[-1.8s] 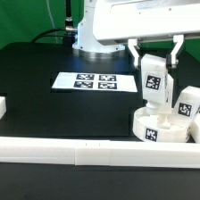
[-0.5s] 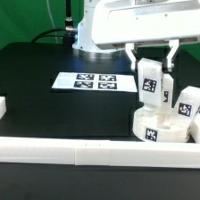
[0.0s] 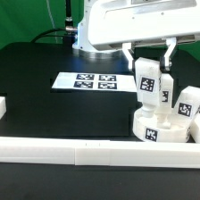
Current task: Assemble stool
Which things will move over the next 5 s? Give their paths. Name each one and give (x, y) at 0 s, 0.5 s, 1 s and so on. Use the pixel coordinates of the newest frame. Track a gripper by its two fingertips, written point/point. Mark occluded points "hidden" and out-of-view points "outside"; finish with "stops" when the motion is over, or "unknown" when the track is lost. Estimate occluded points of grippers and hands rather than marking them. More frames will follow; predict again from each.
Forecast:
white stool leg: (148, 87) (149, 91) (148, 95) (147, 99) (144, 101) stops
gripper: (139, 71)/(160, 70) (140, 76)/(160, 75) (141, 79)/(161, 78) (139, 85)/(159, 85) (137, 86)/(158, 85) (125, 76)/(165, 75) (122, 68)/(163, 67) (118, 71)/(160, 70) (120, 75)/(160, 73) (121, 76)/(161, 74) (121, 80)/(158, 74)

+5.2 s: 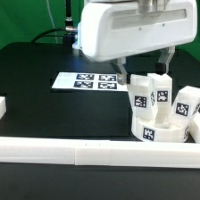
white stool leg: (142, 101) (142, 101) (142, 101) (142, 100) (142, 100) (146, 100) (149, 100) (152, 101) (153, 101) (155, 102) (157, 103)
white stool leg: (161, 97) (161, 97) (161, 97) (159, 98) (158, 98) (161, 98) (162, 99) (164, 99) stops
white stool leg: (184, 107) (184, 107) (184, 107) (183, 108) (183, 108) (184, 108) (186, 109) (188, 110) stops
round white stool seat: (160, 126) (160, 126) (160, 126) (159, 127) (158, 127) (161, 127) (162, 128) (164, 128) stops
gripper: (128, 83)/(158, 75) (131, 87)/(151, 76) (138, 91)/(154, 80) (138, 88)/(146, 82) (136, 88)/(147, 83) (135, 87)/(154, 84) (142, 86)/(163, 87) (145, 85)/(164, 88) (151, 85)/(162, 90) (155, 86)/(160, 91) (159, 86)/(160, 92)

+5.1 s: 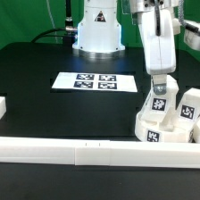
white stool leg: (158, 103) (158, 103) (158, 103) (158, 103) (158, 103) (158, 103) (158, 103) (158, 103) (157, 104) (157, 104) (166, 105)
white stool leg: (164, 99) (164, 99) (164, 99) (164, 99) (164, 99) (164, 99) (164, 99) (164, 99) (164, 99) (164, 99) (157, 101)
white stool leg: (188, 110) (188, 110) (188, 110) (188, 110) (188, 110) (188, 110) (188, 110) (188, 110) (188, 110) (188, 110) (180, 105)
gripper: (158, 84)/(161, 91) (156, 73)/(171, 80) (148, 76)/(182, 79) (143, 78)/(185, 78) (149, 83)/(188, 79) (152, 88)/(177, 81) (155, 92)/(164, 83) (155, 93)/(160, 84) (156, 91)/(159, 86) (151, 90)/(163, 87) (153, 90)/(172, 89)

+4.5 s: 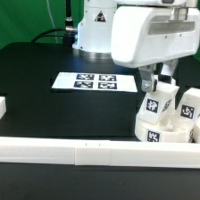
white stool leg: (157, 104) (166, 105) (175, 107) (181, 107) (180, 106) (179, 107) stops
white stool leg: (164, 99) (157, 101) (149, 103) (145, 105) (147, 106) stops
white stool leg: (188, 110) (180, 105) (172, 100) (167, 96) (167, 97) (166, 97) stops
gripper: (151, 90)/(163, 87) (153, 90)/(172, 89) (169, 89)/(190, 90) (172, 89)/(193, 90) (177, 88)/(194, 91) (181, 89)/(192, 92) (179, 73)/outside (173, 77)/outside (170, 82)/outside (180, 85)/outside (180, 88)/outside

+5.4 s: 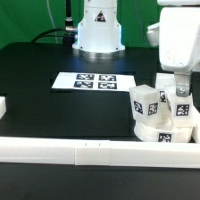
white stool leg: (179, 107) (179, 107) (179, 108) (180, 108) (180, 109) (183, 109) (188, 109) (188, 110) (189, 110) stops
white stool leg: (146, 106) (146, 106) (146, 106) (146, 106) (146, 107) (148, 108) (152, 112) (152, 112) (152, 112) (151, 112) (149, 109)
round white stool seat: (163, 128) (163, 128) (163, 128) (163, 129) (164, 130) stops
gripper: (185, 95)/(194, 84) (187, 100)/(184, 88) (189, 102)/(177, 89) (186, 100)/(180, 93) (183, 100)/(183, 94) (180, 98)/(194, 96) (180, 97)/outside (180, 96)/outside (184, 95)/outside (189, 95)/outside (190, 96)/(193, 100)

